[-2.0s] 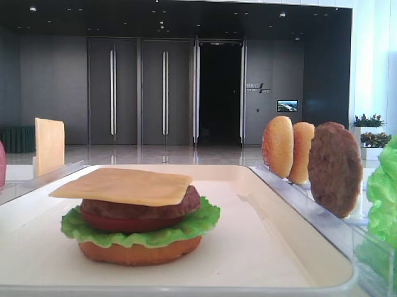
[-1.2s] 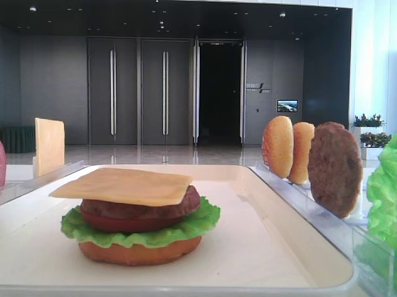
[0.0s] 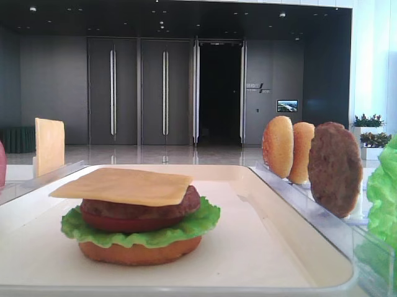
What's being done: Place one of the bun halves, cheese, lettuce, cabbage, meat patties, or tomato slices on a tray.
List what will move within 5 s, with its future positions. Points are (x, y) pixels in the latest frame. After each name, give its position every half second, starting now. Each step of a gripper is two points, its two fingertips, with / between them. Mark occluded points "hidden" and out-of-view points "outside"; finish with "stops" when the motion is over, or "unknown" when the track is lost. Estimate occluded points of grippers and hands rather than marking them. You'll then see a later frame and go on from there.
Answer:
robot's right gripper: outside outside outside outside (389, 100)/outside (284, 75)/(323, 78) (247, 85)/(285, 88) (256, 112)/(294, 114) (252, 111)/(288, 114) (249, 111)/(286, 114) (246, 110)/(283, 114)

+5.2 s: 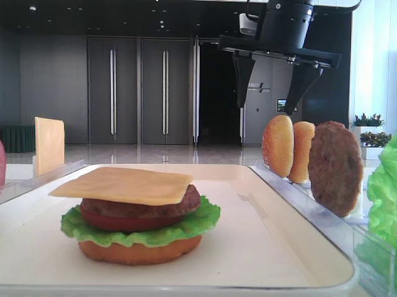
robot's right gripper: (246, 110)/(283, 114) (247, 110)/(283, 114) (250, 119)/(285, 122) (252, 124)/(285, 126) (258, 125)/(285, 126) (271, 131)/(291, 131) (274, 131)/(285, 131) (267, 123)/(269, 123) (268, 121)/(270, 121) (246, 116)/(273, 116) (250, 116)/(284, 115)

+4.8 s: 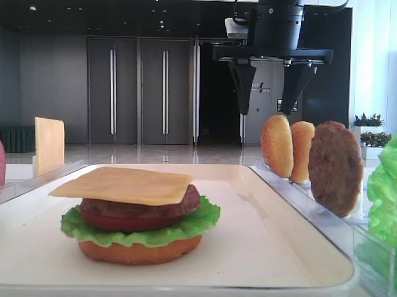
sesame top bun: (277, 146) (277, 146) (277, 146) (277, 146) (277, 146) (278, 129) (282, 101) (289, 68) (307, 40) (329, 29) (351, 18)
robot's right gripper: (248, 116)/(281, 115) (263, 118)/(298, 117) (258, 117)/(293, 118) (256, 117)/(291, 118) (252, 131)/(288, 133) (262, 130)/(276, 131) (261, 111)/(274, 111) (283, 44)/(297, 45) (285, 15)/(300, 17) outside outside

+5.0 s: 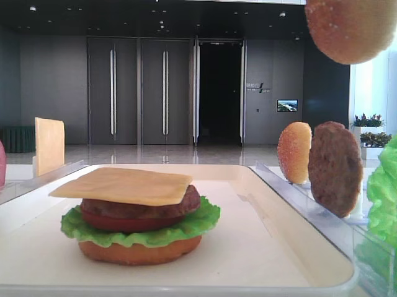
sesame top bun: (351, 18) (273, 27) (204, 39) (166, 60) (128, 82) (96, 113) (95, 121) (105, 117) (113, 116) (119, 122) (99, 125)
robot's right gripper: outside outside outside outside (131, 38)/(148, 63) (100, 62)/(117, 86) (112, 69)/(126, 92) (128, 82)/(140, 104) (124, 70)/(135, 93) (130, 81)/(142, 102) (110, 81)/(123, 103)

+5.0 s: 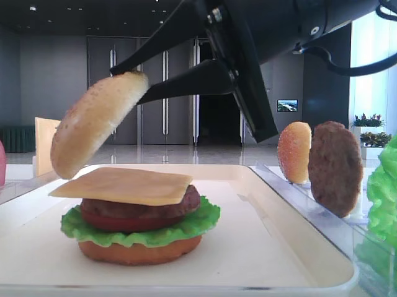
sesame top bun: (99, 124) (104, 130) (111, 136) (119, 142) (127, 149) (134, 161) (136, 167) stops
robot's right gripper: (109, 79)/(122, 102) (119, 87)/(131, 109) (122, 94)/(135, 116) (125, 99)/(150, 134) (120, 96)/(160, 150) (131, 114)/(179, 168) (158, 117)/(209, 158) (191, 63)/(241, 85) outside/(308, 2) (319, 6)/(362, 6) outside

